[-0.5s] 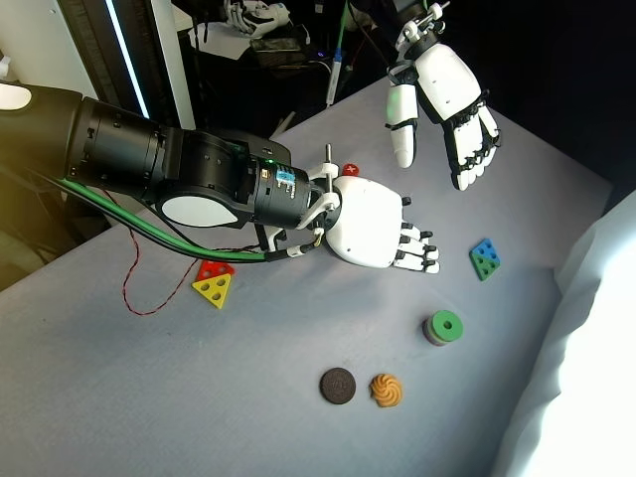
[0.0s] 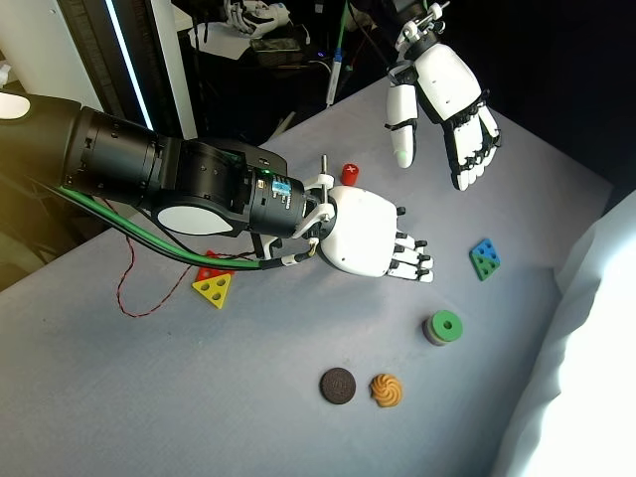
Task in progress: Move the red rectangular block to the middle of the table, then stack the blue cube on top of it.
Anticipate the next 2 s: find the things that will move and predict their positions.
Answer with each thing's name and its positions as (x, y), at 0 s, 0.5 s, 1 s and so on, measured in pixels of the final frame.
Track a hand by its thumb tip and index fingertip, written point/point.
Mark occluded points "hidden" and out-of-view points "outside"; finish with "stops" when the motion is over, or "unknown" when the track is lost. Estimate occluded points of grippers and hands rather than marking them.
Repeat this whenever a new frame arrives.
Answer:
left white robot hand: (374, 223)/(393, 221) (374, 223)/(393, 221) (376, 223)/(406, 219) (379, 224)/(422, 218) (382, 225)/(438, 217)

